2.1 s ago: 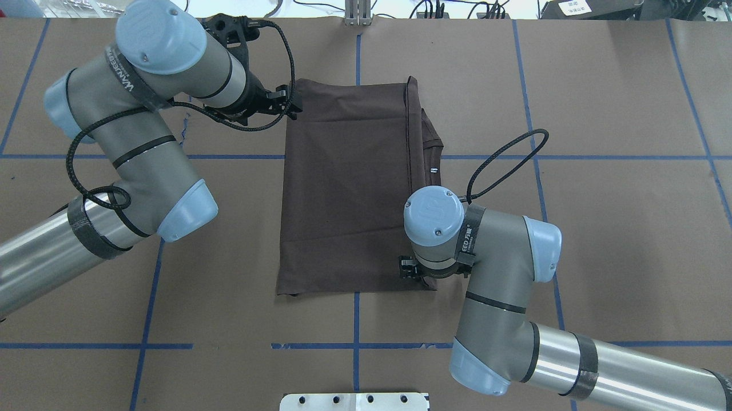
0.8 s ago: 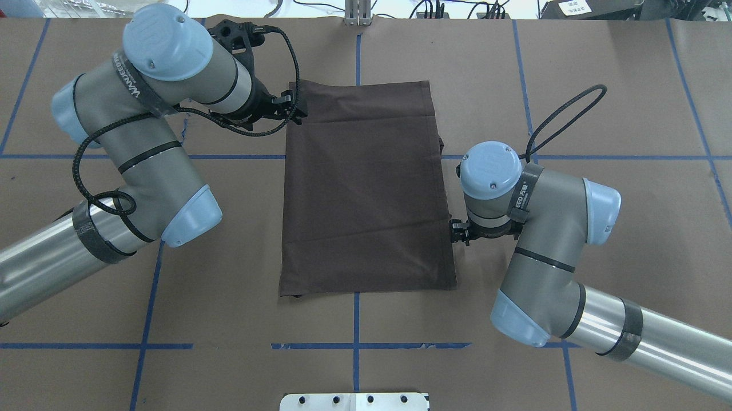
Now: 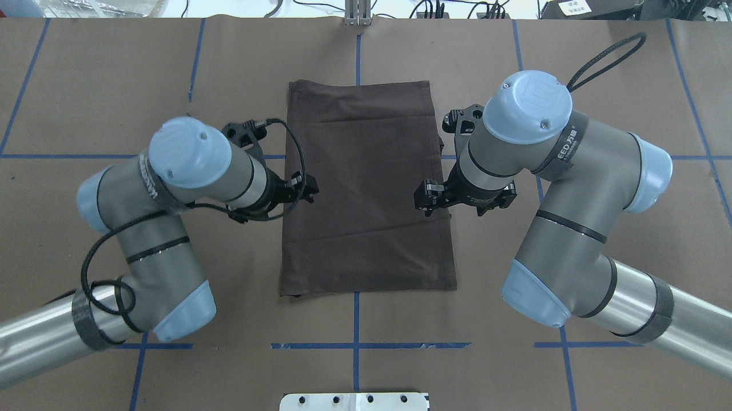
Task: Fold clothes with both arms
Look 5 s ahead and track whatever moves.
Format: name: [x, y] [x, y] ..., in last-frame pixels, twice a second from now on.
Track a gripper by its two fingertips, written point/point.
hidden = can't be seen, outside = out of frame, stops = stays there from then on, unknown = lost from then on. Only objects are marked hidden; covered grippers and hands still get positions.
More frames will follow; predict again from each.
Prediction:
robot's left gripper: [268, 210]/[309, 195] [271, 292]/[310, 271] [277, 306]/[314, 284] [276, 298]/[308, 279] [284, 294]/[302, 283] [293, 286]/[294, 286] [294, 283]/[295, 282] [294, 282]/[296, 282] [295, 275]/[296, 275] [295, 271]/[296, 271] [295, 269]/[296, 268]
robot's right gripper: [430, 213]/[478, 211] [417, 211]/[465, 213] [416, 210]/[464, 213] [416, 210]/[464, 212] [416, 209]/[465, 212] [417, 210]/[466, 214] [411, 228]/[458, 245] [412, 253]/[452, 275] [419, 257]/[458, 278] [422, 263]/[460, 282] [422, 263]/[457, 281]

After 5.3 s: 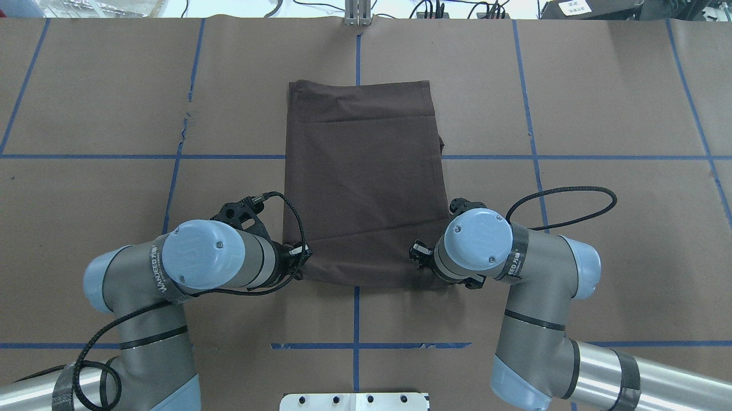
robot's right gripper: [424, 263]/[453, 278] [431, 263]/[432, 264] [424, 255]/[425, 255] [422, 251]/[429, 255] [407, 244]/[444, 263] [403, 245]/[442, 266] [400, 256]/[438, 276] [402, 258]/[440, 278] [403, 259]/[442, 278] [406, 260]/[441, 277] [410, 264]/[432, 275]

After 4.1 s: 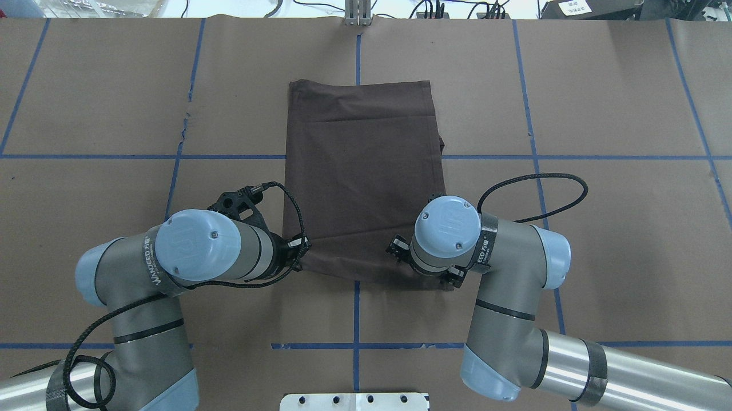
dark brown shirt: [365, 185] [365, 184] [366, 184] [365, 183] [363, 183] [364, 190] [367, 213] [370, 201] [373, 177] [376, 158] [376, 153]
robot's left gripper: [293, 259]/[294, 259] [293, 259]/[294, 258] [291, 257]/[292, 256] [291, 255]/[292, 255] [291, 254]/[292, 254] [290, 259]/[291, 258] [289, 295]/[290, 294] [292, 245]/[293, 245] [310, 132]/[311, 131] [288, 94]/[302, 87] [264, 95]/[299, 78]
robot's right gripper: [404, 259]/[442, 278] [409, 262]/[437, 276] [410, 264]/[432, 275] [412, 264]/[423, 270] [410, 262]/[412, 264] [415, 271]/[417, 272] [408, 299]/[411, 300] [423, 237]/[425, 238] [421, 154]/[423, 156] [428, 112]/[442, 118] [417, 87]/[454, 103]

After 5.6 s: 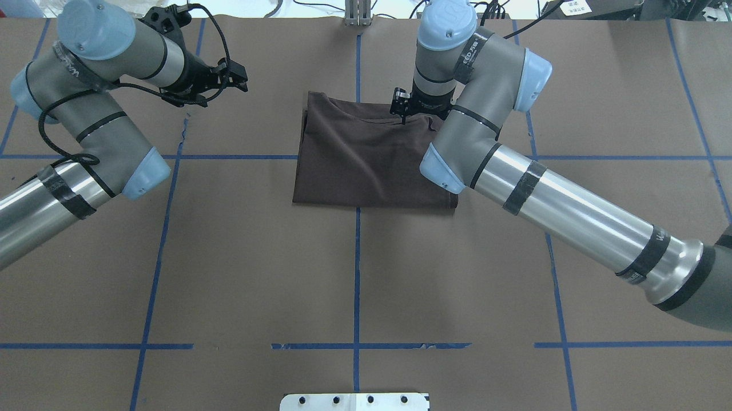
robot's left gripper: [208, 101]/[245, 87] [198, 90]/[236, 75] [199, 87]/[237, 72] [198, 84]/[237, 69] [199, 83]/[238, 68] [200, 83]/[239, 67] [201, 82]/[240, 66] [201, 81]/[241, 65] [203, 80]/[243, 64] [205, 79]/[245, 63] [190, 88]/[231, 75]
robot's right gripper: [407, 120]/[446, 126] [411, 129]/[450, 129] [416, 127]/[454, 126] [403, 120]/[442, 119] [408, 119]/[446, 118] [411, 114]/[448, 112] [400, 126]/[439, 125] [406, 136]/[445, 135] [422, 131]/[460, 127] [446, 120]/[483, 114] [457, 87]/[498, 83]

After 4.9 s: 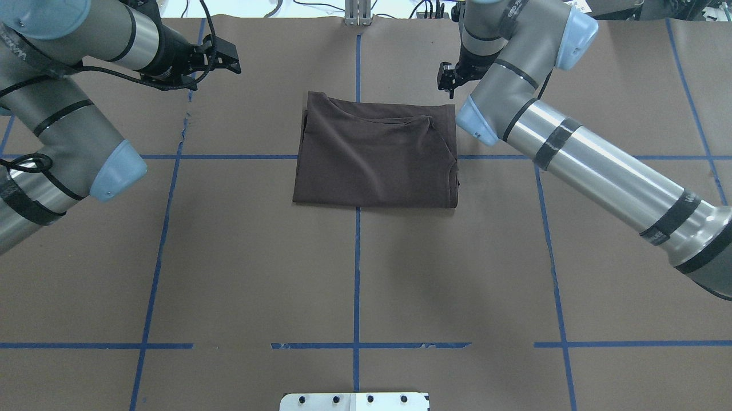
robot's left gripper: [195, 85]/[236, 70] [96, 88]/[139, 88] outside/[2, 95] outside outside outside outside outside outside outside outside
robot's right gripper: [454, 95]/[494, 90] [552, 44]/[596, 39] [678, 55]/[721, 50] outside outside outside outside outside outside outside outside

